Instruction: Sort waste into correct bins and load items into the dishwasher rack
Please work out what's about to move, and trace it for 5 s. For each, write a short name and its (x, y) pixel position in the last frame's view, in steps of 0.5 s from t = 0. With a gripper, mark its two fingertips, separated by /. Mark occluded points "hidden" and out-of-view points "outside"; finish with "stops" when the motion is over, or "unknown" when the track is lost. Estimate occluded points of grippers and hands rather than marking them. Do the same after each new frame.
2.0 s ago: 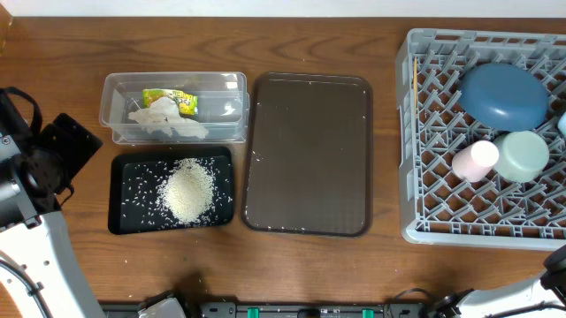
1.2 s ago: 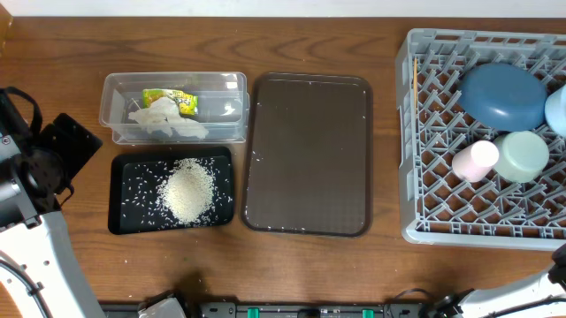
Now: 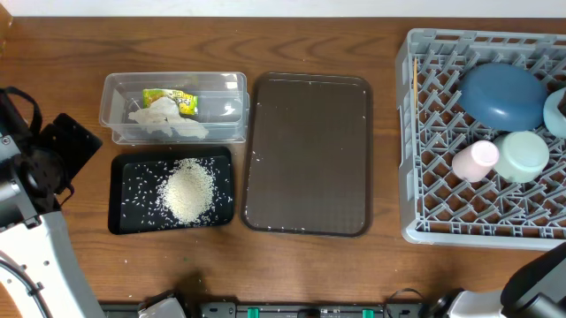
light blue cup: (560, 113) (560, 115) (561, 117) (562, 116) (563, 111) hidden hidden hidden (561, 122) (563, 131) (564, 137)
robot's right gripper: outside outside outside (560, 107)/outside (546, 109)/(559, 114) (555, 116)/(562, 118) (560, 116)/(560, 116) outside outside outside outside

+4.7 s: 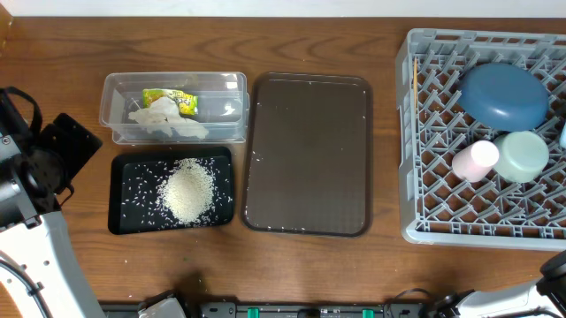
light blue cup: (564, 137) (564, 136) (564, 129) (564, 124) (564, 129) (564, 133) hidden hidden hidden hidden hidden

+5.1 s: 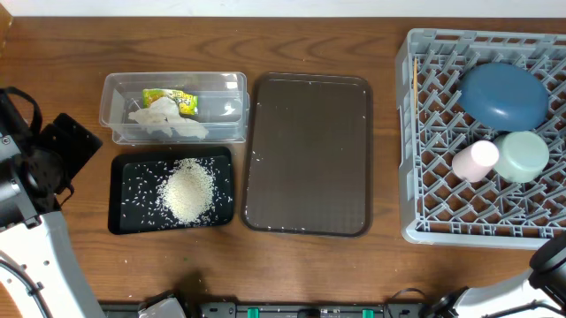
robot's right gripper: outside outside outside outside outside outside (490, 132)/(496, 134) (447, 161)/(488, 176) (446, 164)/(486, 180) (393, 167)/(437, 164) (379, 179)/(422, 169)

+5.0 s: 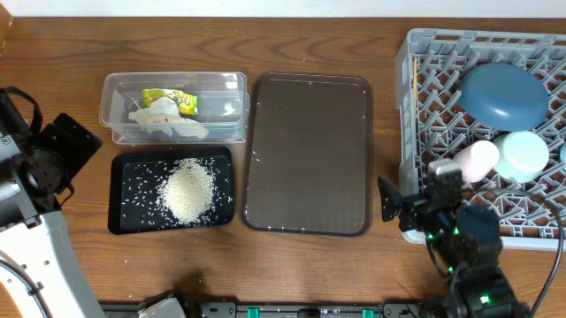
robot's left gripper: (42, 176)/(80, 136) (42, 176)/(80, 136) (42, 176)/(80, 136) (42, 176)/(80, 136) (42, 176)/(80, 136) (42, 176)/(81, 136) (105, 166)/(141, 136) (163, 187)/(200, 173) (166, 199)/(202, 188) (161, 185)/(198, 179) (160, 183)/(199, 179)
robot's right gripper: (379, 179)/(422, 169) (389, 186)/(433, 178) (406, 183)/(454, 177) stops

